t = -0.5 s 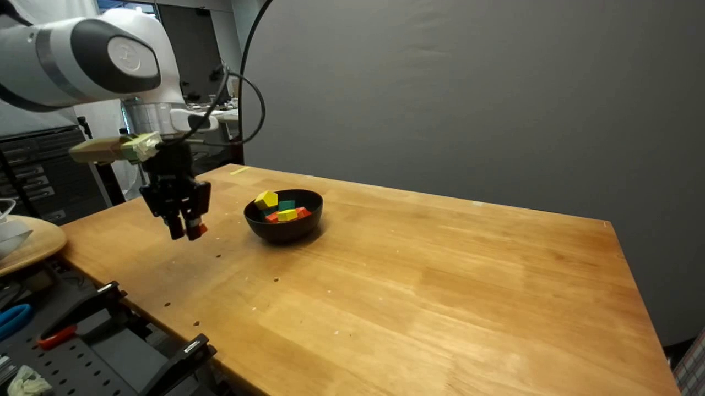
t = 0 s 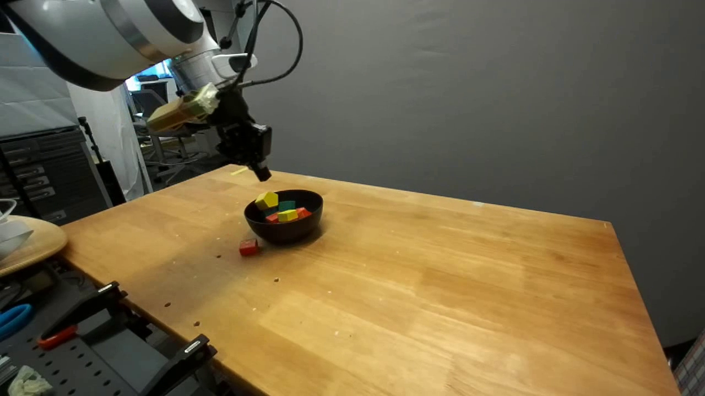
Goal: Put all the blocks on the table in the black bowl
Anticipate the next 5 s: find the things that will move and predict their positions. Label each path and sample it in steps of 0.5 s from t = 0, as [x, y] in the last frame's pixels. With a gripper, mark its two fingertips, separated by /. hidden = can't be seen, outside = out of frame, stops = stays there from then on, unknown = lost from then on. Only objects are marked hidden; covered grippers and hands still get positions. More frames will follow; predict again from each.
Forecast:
red block: [249, 249] [249, 249] [249, 249] [249, 249] [249, 249] [249, 249] [249, 249] [246, 247] [237, 229] [231, 212] [245, 214]
gripper: [265, 179]/[263, 179] [294, 190]/[279, 191] [283, 194]/[255, 195] [222, 208]/[203, 197] [213, 219]/[199, 206] [239, 243]/[219, 233] [258, 249]/[237, 236] [259, 250]/[248, 243] [254, 241]/[247, 237] [241, 202]/[232, 200] [277, 183]/[268, 183]

